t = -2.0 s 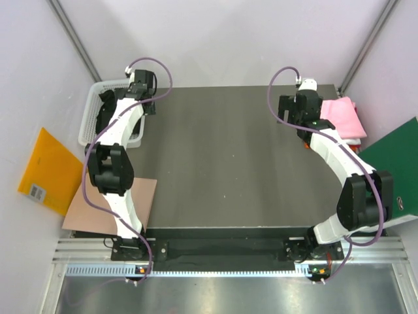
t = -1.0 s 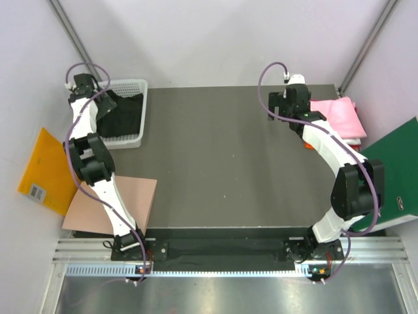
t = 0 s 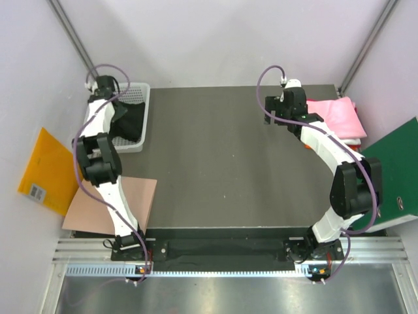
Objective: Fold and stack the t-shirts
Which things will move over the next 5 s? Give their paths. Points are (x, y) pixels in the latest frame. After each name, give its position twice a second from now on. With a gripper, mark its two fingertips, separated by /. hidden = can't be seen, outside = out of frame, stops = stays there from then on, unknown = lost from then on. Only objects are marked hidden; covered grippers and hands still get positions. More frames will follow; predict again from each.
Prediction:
black t-shirt with white print: (122, 119) (187, 121) (251, 124) (243, 143) (221, 165) (220, 147) (219, 127) (219, 140) (219, 158) (250, 133) (274, 103)
robot's left gripper: (119, 117)/(119, 117) (163, 55)/(163, 55) (238, 87)/(238, 87) (177, 169)/(196, 163) (180, 152)/(200, 146) (197, 152)/(197, 152) (180, 121)/(181, 121) (177, 153)/(182, 152) (167, 137)/(188, 131) (170, 166)/(189, 162) (143, 141)/(164, 131)
robot's right gripper: (267, 116)/(289, 116) (268, 116)/(291, 116) (315, 114)/(338, 122) (303, 125)/(326, 131) (262, 169)/(279, 170) (250, 188)/(250, 188) (263, 137)/(263, 137) (264, 156)/(264, 156) (253, 132)/(253, 132) (280, 103)/(280, 103) (272, 65)/(272, 65)

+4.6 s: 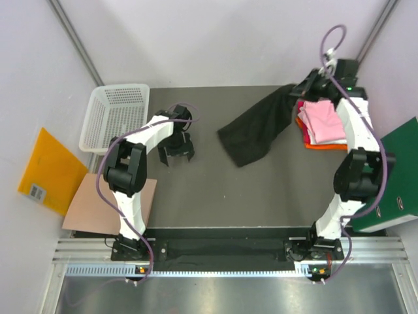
black t-shirt with white print: (257, 128) (277, 98) (248, 119) (230, 132) (230, 132) (229, 132) (229, 121) (217, 117) (221, 130) (208, 164) (206, 171)
robot's left gripper: (168, 165)/(188, 161) (139, 137)/(159, 126) (144, 141)/(164, 131) (185, 158)/(205, 156) (178, 155)/(198, 154) (177, 157)/(193, 156) (181, 134)/(181, 134) (160, 98)/(161, 98) (179, 101)/(179, 101) (153, 169)/(175, 158) (176, 144)/(198, 142)
robot's right gripper: (288, 93)/(288, 93) (255, 74)/(255, 74) (176, 162)/(186, 158) (248, 112)/(263, 116) (252, 141)/(265, 148) (257, 142)/(257, 142) (265, 98)/(265, 98) (285, 79)/(285, 79) (319, 73)/(319, 73) (214, 118)/(214, 118) (194, 121)/(194, 121)

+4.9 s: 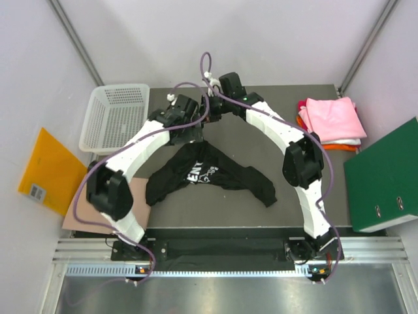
black t-shirt with white print: (206, 171) (203, 169) (199, 167) (197, 166) (197, 166) (197, 166) (197, 166) (202, 162) (206, 159) stops
robot's left gripper: (175, 143)/(197, 141) (188, 136)/(188, 136) (167, 124)/(167, 124) (171, 129)/(171, 129) (168, 130)/(168, 130) (168, 130)/(168, 130) (168, 130)/(168, 130) (166, 131)/(166, 131) stops
robot's right gripper: (193, 123)/(193, 123) (196, 116)/(199, 116) (233, 131)/(247, 134) (253, 169)/(257, 169) (259, 182)/(264, 182) (256, 189)/(262, 188) (256, 172)/(256, 172) (277, 139)/(277, 139) (279, 132)/(280, 132) (265, 138)/(279, 141) (267, 140)/(267, 140)

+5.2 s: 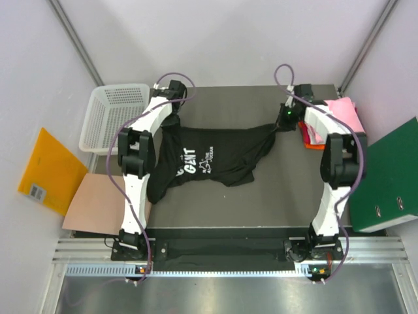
black t-shirt with white print: (206, 156) (213, 162) (214, 162) (214, 162) (214, 162) (215, 155) (217, 157) stops
robot's left gripper: (162, 128)/(162, 128) (147, 163)/(167, 158) (162, 137)/(181, 129) (170, 135)/(183, 131) (170, 140)/(170, 140) (149, 124)/(149, 124) (156, 135)/(156, 135) (196, 138)/(196, 138) (170, 180)/(192, 180) (173, 165)/(190, 163) (181, 157)/(181, 157)
robot's right gripper: (274, 130)/(274, 130) (288, 137)/(288, 137) (286, 138)/(287, 138) (285, 141)/(285, 141) (284, 141)/(285, 142) (292, 140)/(292, 140) (296, 140)/(296, 140) (296, 141)/(296, 141) (295, 142)/(295, 142) stops

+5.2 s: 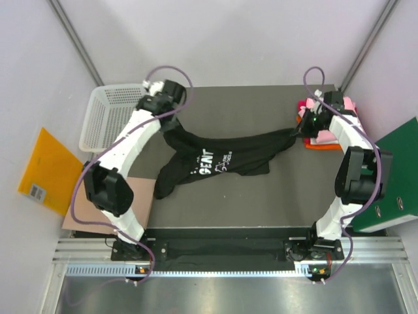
black t-shirt with white print: (217, 156) (225, 131) (226, 149) (230, 175) (223, 176) (221, 169) (225, 162) (226, 170) (228, 175) (229, 178) (229, 179)
robot's left gripper: (164, 128)/(164, 128) (140, 92)/(140, 92) (72, 100)/(72, 100) (92, 63)/(92, 63) (150, 80)/(150, 80) (167, 95)/(167, 95) (167, 100)/(167, 100) (162, 120)/(162, 120) (159, 164)/(159, 164) (160, 187)/(160, 187) (160, 189)/(160, 189)
robot's right gripper: (292, 135)/(293, 135) (301, 92)/(301, 92) (349, 112)/(349, 111) (359, 110)/(359, 110) (292, 117)/(292, 118) (277, 110)/(277, 110) (282, 110)/(283, 110) (281, 124)/(281, 124) (281, 125)/(281, 125) (282, 132)/(282, 132) (282, 151)/(291, 155)

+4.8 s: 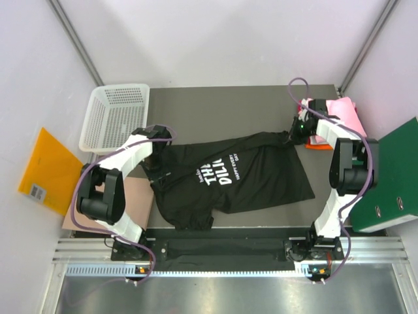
robot's left gripper: (160, 189)/(160, 189) (154, 195)/(175, 187) (160, 175)/(180, 169) (171, 174)/(171, 174) (178, 169)/(178, 169) (161, 189)/(184, 188) (163, 186)/(186, 186) (164, 187)/(186, 187) (165, 184)/(187, 184) (167, 164)/(190, 163) (147, 157)/(167, 152)
robot's right gripper: (285, 143)/(285, 143) (277, 148)/(296, 155) (277, 144)/(295, 151) (277, 144)/(295, 151) (277, 145)/(295, 151) (279, 147)/(292, 152) (287, 142)/(288, 143) (291, 121)/(292, 121) (296, 149)/(300, 150) (286, 131)/(306, 135) (278, 128)/(293, 132)

